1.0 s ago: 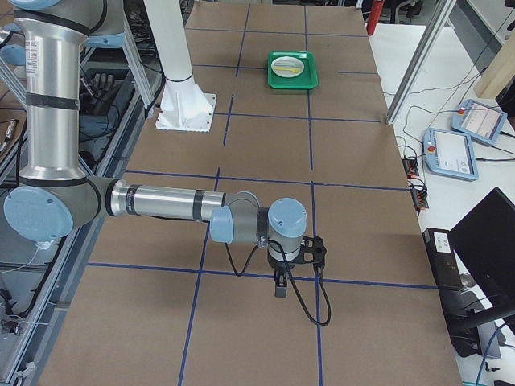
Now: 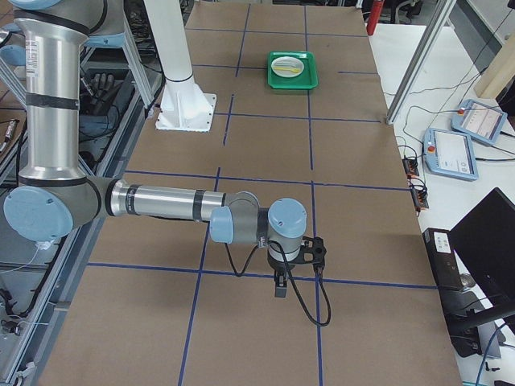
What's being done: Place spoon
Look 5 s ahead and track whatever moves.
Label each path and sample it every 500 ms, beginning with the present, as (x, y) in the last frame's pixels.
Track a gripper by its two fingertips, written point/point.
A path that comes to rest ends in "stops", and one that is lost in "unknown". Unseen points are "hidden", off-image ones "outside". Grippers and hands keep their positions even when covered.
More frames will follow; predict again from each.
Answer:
right gripper: outside outside (292, 55)/(293, 52) (291, 61)/(291, 58) (289, 67)/(290, 64) (288, 70)/(289, 68) (288, 70)/(289, 68) (290, 69)/(291, 67) (292, 68)/(292, 65) (293, 69)/(293, 66) (293, 75)/(293, 73)

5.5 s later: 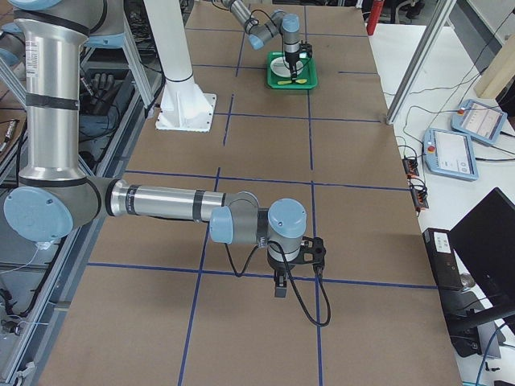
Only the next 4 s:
right gripper: (294, 82)/(294, 80) (299, 70)/(298, 68) (303, 58)/(303, 55) outside outside outside outside outside outside

